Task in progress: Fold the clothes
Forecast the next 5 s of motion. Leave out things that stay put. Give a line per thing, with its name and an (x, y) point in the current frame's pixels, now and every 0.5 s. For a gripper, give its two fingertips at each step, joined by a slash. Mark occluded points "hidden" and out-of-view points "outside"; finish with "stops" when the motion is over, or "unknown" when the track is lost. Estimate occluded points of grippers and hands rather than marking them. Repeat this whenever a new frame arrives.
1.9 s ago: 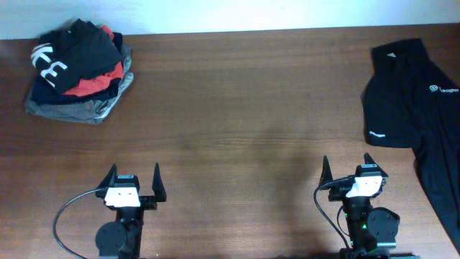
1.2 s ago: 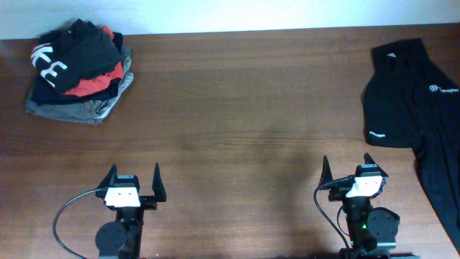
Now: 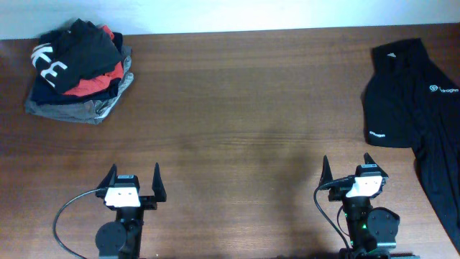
robot's right gripper: (327, 157)/(365, 154) (327, 157)/(365, 154) (324, 157)/(363, 153) (291, 184)/(318, 155) (314, 136)/(352, 119) (361, 89)/(398, 93) (373, 111)/(405, 121) (369, 119)/(394, 128) (361, 118)/(387, 124) (365, 126)/(383, 130) (373, 129)/(373, 129)

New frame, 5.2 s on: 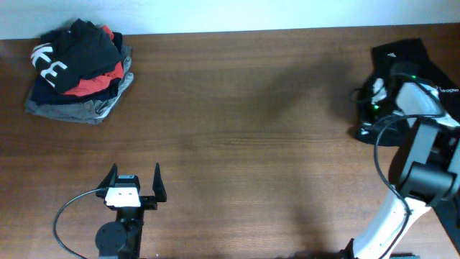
black polo shirt: (424, 120) (379, 130) (316, 130) (284, 137) (274, 141) stops
robot's right gripper: (362, 126)/(362, 126) (282, 120)/(282, 120) (217, 141)/(217, 140) (192, 165)/(193, 164) (195, 157)/(217, 147) (278, 110)/(313, 107) (314, 138)/(351, 141) (315, 168)/(349, 172) (313, 174)/(338, 179) (325, 173)/(330, 174) (329, 153)/(330, 154)

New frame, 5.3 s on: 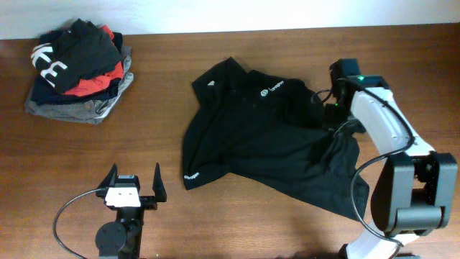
black polo shirt: (272, 137) (272, 137) (272, 137) (272, 137) (274, 137) (276, 136) (280, 136) (283, 135) stops
robot's right gripper: (343, 128)/(345, 129) (393, 129)/(397, 131) (348, 140)/(360, 146) (330, 146)/(350, 152) (337, 153)/(342, 154) (359, 138)/(359, 138) (425, 102)/(440, 112) (407, 112)/(429, 129) (406, 123)/(432, 147) (355, 172)/(381, 200) (351, 192)/(372, 222)

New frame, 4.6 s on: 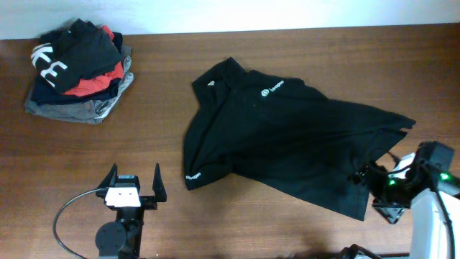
robot's left gripper: (116, 167)/(155, 165) (116, 167)/(155, 165) (116, 167)/(155, 165) (116, 167)/(155, 165) (116, 167)/(155, 165) (116, 167)/(155, 165) (119, 165)/(158, 165) (140, 156)/(179, 174) (151, 145)/(184, 156) (160, 170)/(192, 167) (165, 174)/(197, 169)
robot's right gripper: (349, 178)/(373, 205) (352, 194)/(374, 225) (359, 197)/(378, 229) (356, 195)/(374, 226) (345, 193)/(363, 221) stops

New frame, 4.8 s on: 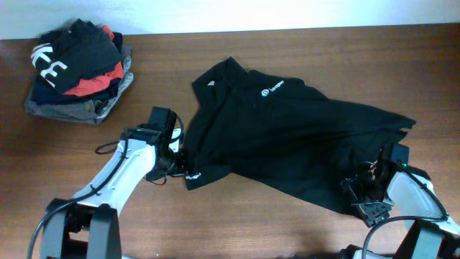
black polo shirt: (284, 135) (284, 135) (284, 135) (284, 135) (284, 135) (286, 136) (286, 139) (274, 157) (262, 172) (261, 165) (261, 158)
robot's left gripper: (165, 174)/(197, 170) (166, 172)/(199, 166) (170, 173)/(195, 169) (171, 176)/(193, 172) (177, 174)/(180, 173) (177, 175)/(177, 175) (172, 153)/(172, 153) (151, 154)/(151, 154) (94, 165)/(94, 165) (37, 169)/(37, 169) (88, 97)/(88, 97)
robot's right gripper: (345, 192)/(362, 219) (345, 192)/(362, 219) (345, 192)/(362, 219) (345, 192)/(362, 219) (345, 192)/(362, 219) (351, 207)/(356, 215) (376, 192)/(376, 192) (398, 182)/(399, 182) (439, 170)/(440, 170) (446, 142)/(446, 142) (442, 130)/(442, 130)

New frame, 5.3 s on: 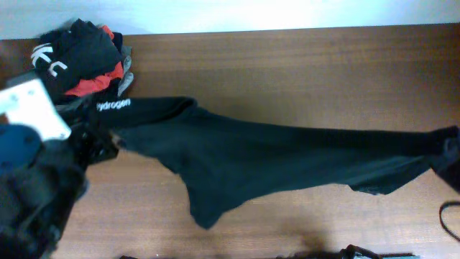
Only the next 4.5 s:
black polo shirt: (260, 155) (262, 137) (263, 120) (264, 106) (264, 110) (263, 113) stops
robot's left gripper: (87, 106)/(87, 106) (60, 131)/(60, 131) (128, 51)/(128, 51) (149, 42)/(168, 35) (143, 65)/(178, 57) (133, 105)/(173, 97) (143, 134)/(184, 124) (201, 172)/(236, 166) (205, 187)/(237, 176) (210, 192)/(239, 177)
robot's right gripper: (449, 139)/(449, 139) (445, 146)/(445, 146) (433, 87)/(433, 88) (362, 55)/(381, 67) (358, 69)/(392, 86) (377, 89)/(418, 110) (380, 115)/(422, 138) (356, 131)/(391, 151) (347, 134)/(379, 154) (344, 133)/(375, 152)

